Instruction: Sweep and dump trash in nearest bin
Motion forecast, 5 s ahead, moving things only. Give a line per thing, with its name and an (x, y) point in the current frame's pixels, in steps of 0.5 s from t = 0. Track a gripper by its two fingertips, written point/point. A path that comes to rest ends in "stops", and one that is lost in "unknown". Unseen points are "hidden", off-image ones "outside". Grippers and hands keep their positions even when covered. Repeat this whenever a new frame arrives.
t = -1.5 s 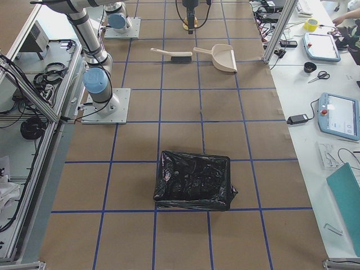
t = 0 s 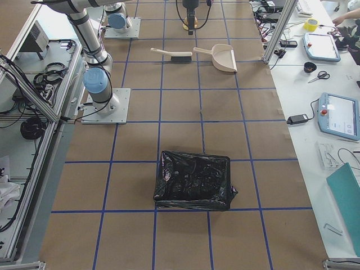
robot's left gripper: outside outside outside outside outside outside (213, 8)/(213, 16) (212, 23)/(213, 31) (212, 37)/(213, 44) (208, 44)/(209, 52) (202, 47)/(202, 55)
robot's right gripper: (190, 24)/(191, 35) (190, 24)/(190, 35) (189, 26)/(189, 37) (188, 26)/(189, 37) (178, 24)/(179, 35) (165, 32)/(166, 42) (156, 44)/(157, 52) (155, 47)/(155, 55) (154, 50)/(154, 55) (154, 51)/(154, 54) (151, 48)/(150, 51)

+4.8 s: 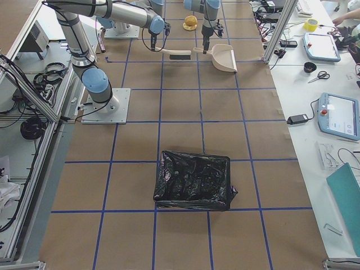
beige hand brush with dark bristles: (175, 53) (173, 56) (171, 58) (169, 61) (170, 61) (170, 60) (170, 60) (171, 59) (172, 58) (177, 54) (183, 49)
beige dustpan: (222, 57) (223, 56) (223, 54) (224, 52) (224, 41) (223, 30) (223, 18) (214, 11) (205, 4) (200, 4) (195, 3)
robot's left gripper: (203, 46)/(204, 54) (201, 48)/(201, 55) (201, 51)/(201, 54) (203, 47)/(202, 50) (207, 31)/(206, 34) (209, 15)/(207, 18) (206, 4)/(203, 6) outside outside outside outside
robot's right gripper: (153, 49)/(152, 52) (150, 48)/(148, 50) (151, 48)/(149, 50) (151, 48)/(149, 50) (151, 48)/(149, 50) (152, 48)/(149, 49) (152, 48)/(149, 49) (152, 48)/(149, 49) (153, 46)/(151, 48) (154, 45)/(151, 47) (162, 38)/(160, 40)

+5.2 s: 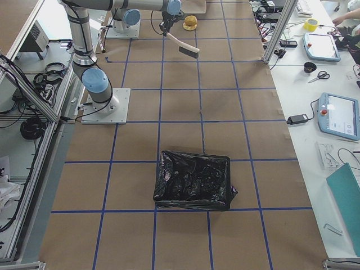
beige hand brush with dark bristles: (186, 47) (185, 39) (184, 31) (184, 30) (184, 28) (185, 23) (187, 18) (188, 14) (189, 15) (189, 27) (188, 38)
beige dustpan: (193, 3) (193, 6) (192, 8) (192, 10) (191, 11) (191, 11) (191, 11) (191, 11) (192, 12) (195, 9) (197, 5)
yellow-orange lump of food: (191, 21) (191, 21) (191, 21) (191, 21) (191, 20) (192, 17) (192, 13) (190, 8) (190, 8) (193, 7) (194, 6)
golden bread piece: (190, 26) (190, 26) (190, 26) (190, 26) (190, 25) (191, 21) (192, 16) (193, 12) (194, 12) (197, 11) (199, 11)
robot's left gripper: outside outside outside outside outside outside outside outside (192, 1)/(188, 1) outside outside
robot's right gripper: (168, 34)/(165, 36) (174, 25)/(172, 26) (171, 21)/(168, 22) (169, 19)/(167, 20) (169, 19)/(167, 20) (167, 17)/(165, 19) (167, 16)/(167, 19) (169, 17)/(170, 19) (168, 17)/(168, 19) (168, 23)/(168, 24) (166, 35)/(166, 37)

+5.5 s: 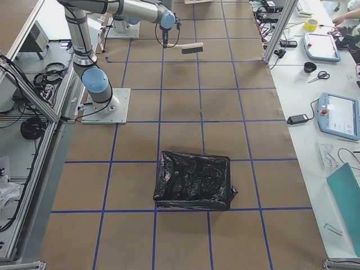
beige hand brush with dark bristles: (188, 48) (186, 53) (184, 55) (181, 57) (179, 58) stops
robot's right gripper: (165, 46)/(165, 48) (163, 51)/(163, 53) (160, 50)/(159, 53) (157, 50)/(156, 53) (157, 51)/(156, 53) (157, 51)/(156, 54) (162, 46)/(160, 54) (170, 32)/(170, 41) (171, 13)/(171, 22) (179, 16)/(181, 25) (188, 23)/(190, 34)

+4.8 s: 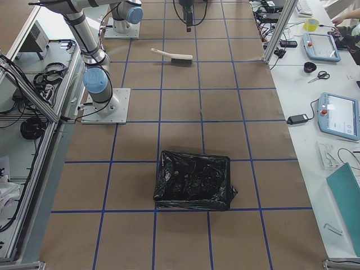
beige dustpan: hidden hidden hidden hidden (231, 5) (230, 17) (228, 29) (228, 40) (227, 47) (226, 51) (225, 53)
robot's left gripper: outside outside outside outside outside (208, 8)/(207, 11) (205, 21)/(204, 23) (206, 32)/(205, 35) (207, 41)/(206, 44) (205, 46)/(205, 49) (205, 47)/(205, 50)
robot's right gripper: (186, 22)/(189, 32) (188, 23)/(190, 34) (188, 24)/(191, 35) (189, 24)/(192, 35) (194, 26)/(197, 37) (197, 28)/(200, 38) (197, 29)/(200, 39) (199, 29)/(202, 39) (200, 28)/(203, 39) stops

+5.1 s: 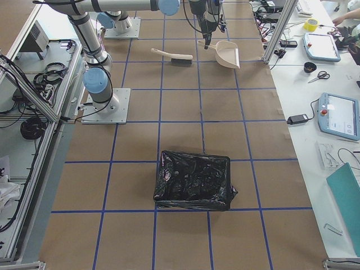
robot's left gripper: (205, 47)/(205, 50) (204, 49)/(204, 51) (203, 50)/(203, 53) (204, 47)/(204, 54) (206, 36)/(206, 45) (208, 22)/(208, 30) (207, 7)/(208, 15) outside/(205, 1) outside outside outside

